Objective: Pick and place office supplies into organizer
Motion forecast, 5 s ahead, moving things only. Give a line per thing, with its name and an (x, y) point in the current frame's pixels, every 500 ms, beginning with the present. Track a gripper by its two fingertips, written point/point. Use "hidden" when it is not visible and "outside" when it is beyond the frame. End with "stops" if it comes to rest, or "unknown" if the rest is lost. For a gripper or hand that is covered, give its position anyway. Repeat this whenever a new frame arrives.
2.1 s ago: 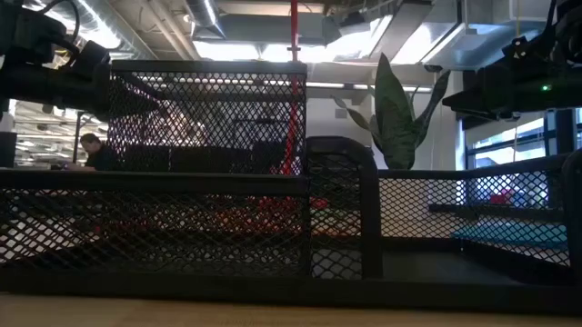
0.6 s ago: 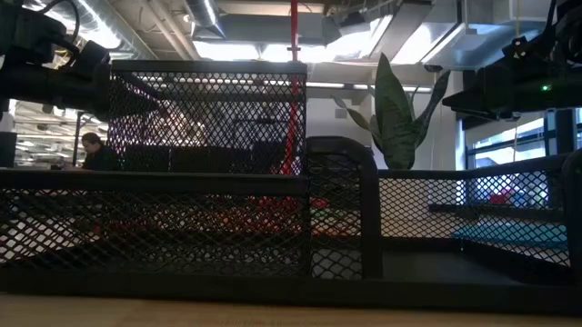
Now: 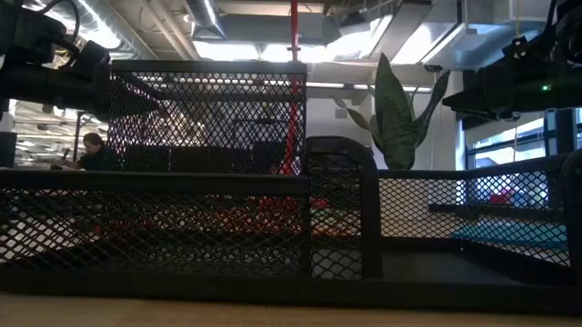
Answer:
left gripper: (161, 105)/(159, 108) (161, 105)/(159, 108) (161, 105)/(159, 108) (161, 105)/(159, 108) (161, 105)/(159, 108) (161, 105)/(159, 108) (161, 105)/(159, 108) (161, 105)/(159, 108) (160, 94)/(159, 107) (170, 107)/(166, 123) (186, 130)/(181, 144)
right gripper: (442, 101)/(450, 107) (442, 101)/(450, 107) (442, 101)/(450, 107) (442, 101)/(450, 107) (442, 101)/(450, 107) (442, 101)/(450, 107) (442, 101)/(450, 107) (442, 101)/(450, 107) (442, 101)/(450, 107) (446, 84)/(452, 94) (447, 81)/(453, 91)

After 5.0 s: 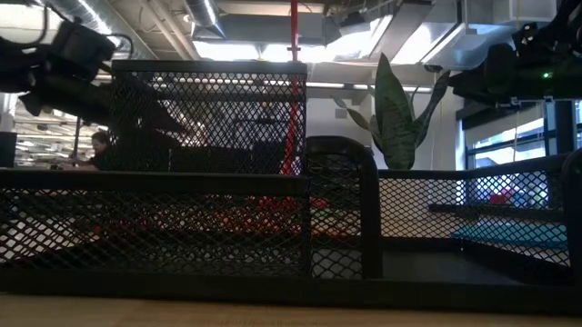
left gripper: (186, 130)/(181, 144) (225, 163)/(206, 174) (227, 193)/(196, 200) (221, 212)/(188, 215) (215, 219)/(188, 221) (210, 217)/(196, 218) (214, 200)/(201, 203) (232, 141)/(220, 144) (256, 67)/(246, 70) outside outside
right gripper: (447, 81)/(453, 91) (447, 81)/(453, 91) (446, 85)/(452, 95) (445, 88)/(451, 98) (445, 88)/(451, 98) (444, 90)/(451, 100) (443, 91)/(451, 101) (443, 92)/(451, 102) (442, 96)/(450, 106) stops

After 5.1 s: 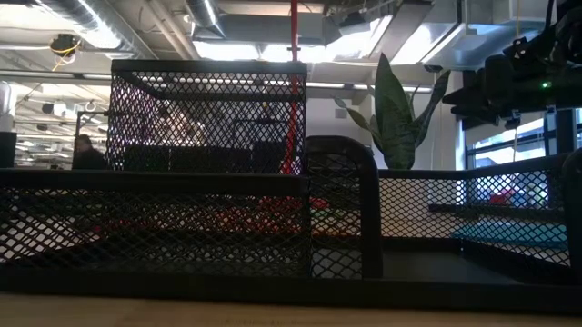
black binder clip: hidden hidden hidden (122, 216) (116, 228) (115, 235) (123, 237) (130, 239) stops
left gripper: outside outside outside (141, 182)/(156, 171) (138, 184)/(159, 172) (136, 186)/(160, 173) outside outside (28, 151)/(1, 167) (34, 134)/(1, 145) (41, 119)/(2, 118)

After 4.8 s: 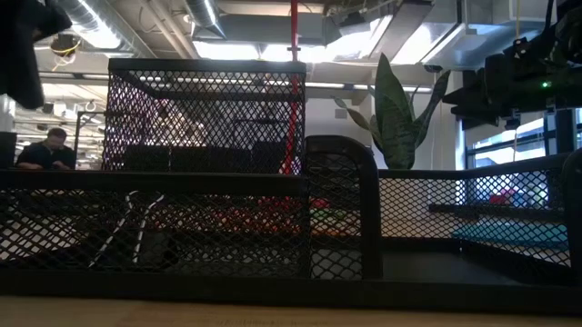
left gripper: (36, 107)/(0, 104) (48, 137)/(6, 138) (59, 166)/(12, 171) (71, 195)/(18, 204) (73, 204)/(20, 212) (76, 213)/(22, 220) (80, 216)/(25, 223) (76, 218)/(25, 224) (67, 224)/(27, 227) (56, 225)/(36, 228) (51, 214)/(30, 217)

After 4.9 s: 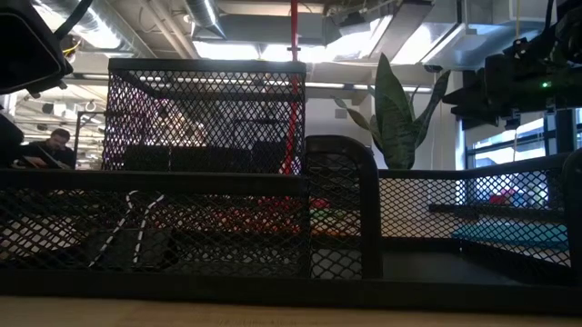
black binder clip: (130, 239) (130, 239) (130, 239) (130, 239) (131, 239) (135, 239) (142, 237) stops
black binder clip: hidden hidden (18, 44) (79, 95) (109, 157) (109, 206) (112, 218) (114, 224) stops
left gripper: (55, 223)/(35, 225) (36, 178)/(11, 182) (35, 36)/(0, 38) (95, 69)/(76, 64) (131, 116)/(117, 117) (136, 154)/(118, 167) outside outside (151, 66)/(106, 77) (157, 130)/(124, 126) (160, 177)/(121, 177)

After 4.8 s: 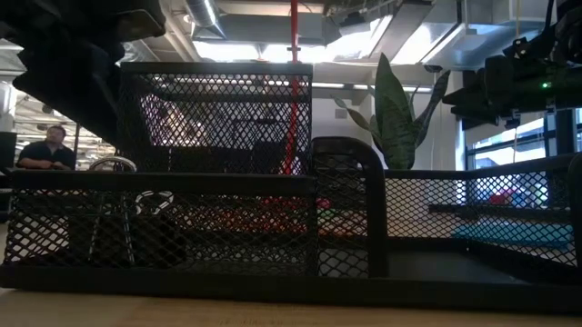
red utility knife: hidden hidden hidden hidden hidden (63, 170) (22, 69) (18, 2) hidden hidden (150, 139)
left gripper: (164, 165)/(127, 163) (153, 201)/(107, 203) (144, 219)/(103, 221) (136, 227)/(108, 229) (126, 221)/(108, 223) (76, 160)/(55, 164) (40, 60)/(17, 63) (36, 0)/(13, 0) outside outside (163, 122)/(150, 136)

